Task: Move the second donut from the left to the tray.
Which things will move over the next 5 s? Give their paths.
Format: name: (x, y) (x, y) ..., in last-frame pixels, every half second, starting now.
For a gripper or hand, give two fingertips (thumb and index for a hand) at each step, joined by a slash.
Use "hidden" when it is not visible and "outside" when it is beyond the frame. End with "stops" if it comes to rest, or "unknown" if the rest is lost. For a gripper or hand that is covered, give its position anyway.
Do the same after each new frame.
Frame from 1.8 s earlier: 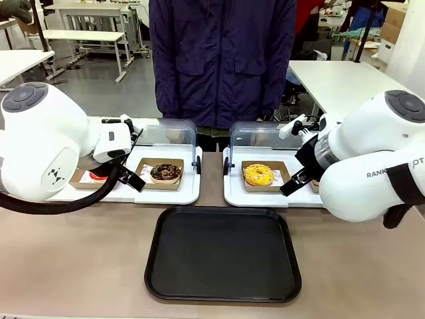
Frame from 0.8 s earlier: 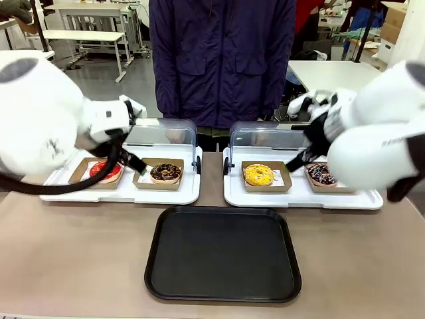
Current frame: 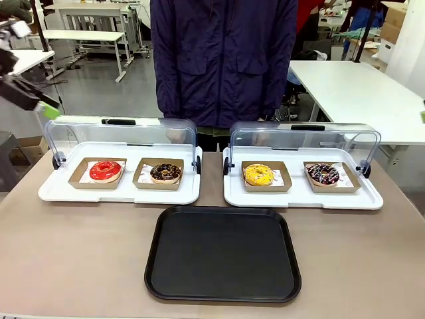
robot's left gripper: (55, 117)/(57, 107) (15, 109)/(25, 99) stops

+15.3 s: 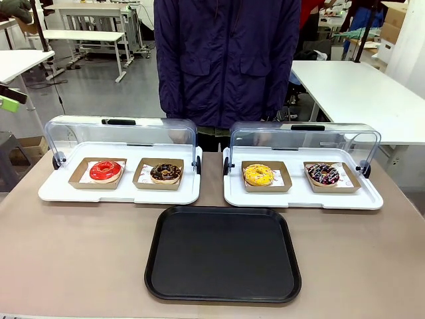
hand on the left: (185, 142)/(179, 145) (185, 142)/(179, 145) (184, 142)/(178, 145) (178, 126)/(174, 136) (171, 111)/(169, 127) (169, 105)/(168, 124) (165, 106)/(167, 124) (165, 104)/(167, 124) (167, 103)/(167, 124) stops
hand on the right: (256, 143)/(262, 146) (256, 143)/(262, 146) (255, 143)/(260, 146) (254, 143)/(260, 146) (254, 143)/(259, 146) (251, 142)/(256, 146) (236, 140)/(240, 145) (240, 140)/(245, 145) (264, 143)/(269, 147) stops
robot's left gripper: (16, 108)/(25, 99) (16, 108)/(25, 99) (16, 108)/(25, 99) (16, 108)/(25, 99) (16, 108)/(25, 99) (16, 108)/(25, 99) (16, 108)/(25, 99) (16, 108)/(25, 99) (45, 99)/(56, 85) (97, 139)/(112, 118) (123, 177)/(134, 152)

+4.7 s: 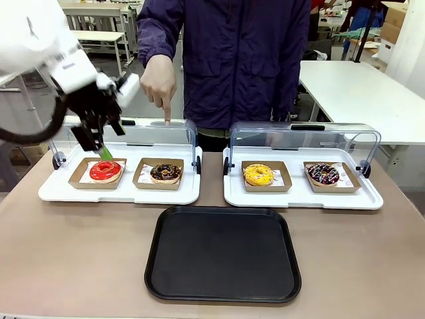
chocolate sprinkle donut in paper box: (160, 173) (160, 173) (160, 173) (160, 173) (160, 173) (160, 173) (160, 172) (160, 171) (161, 169) (161, 169) (159, 159)
hand on the left: (169, 102)/(167, 124) (169, 102)/(167, 124) (169, 102)/(167, 124) (168, 102)/(167, 124) (168, 102)/(167, 124) (168, 102)/(167, 124) (168, 103)/(167, 124) (168, 103)/(167, 124) (172, 108)/(170, 127) (187, 133)/(181, 140) (184, 140)/(178, 144)
robot's left gripper: (108, 158)/(123, 135) (129, 181)/(138, 156) (132, 180)/(140, 157) (135, 186)/(143, 163) (140, 189)/(146, 167) (139, 191)/(145, 170) (143, 184)/(143, 183) (143, 184)/(143, 182) (142, 183)/(142, 183) (143, 183)/(143, 183) (140, 173)/(141, 173)

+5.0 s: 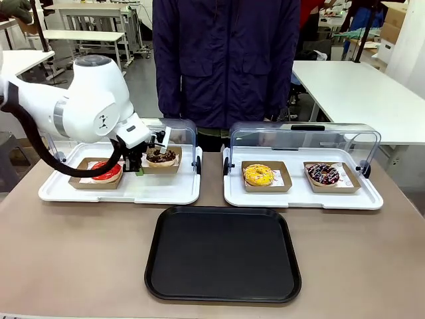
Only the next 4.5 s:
chocolate sprinkle donut in paper box: (159, 159) (162, 163) (171, 180) (191, 202) (207, 217) (216, 229) (224, 238) stops
robot's left gripper: (140, 173)/(141, 173) (143, 176)/(143, 175) (146, 197)/(146, 196) (167, 224)/(167, 224) (192, 245)/(192, 244) (200, 261)/(201, 261) (200, 269)/(201, 257) (198, 267)/(200, 240) (193, 251)/(194, 217) (191, 251)/(193, 215)

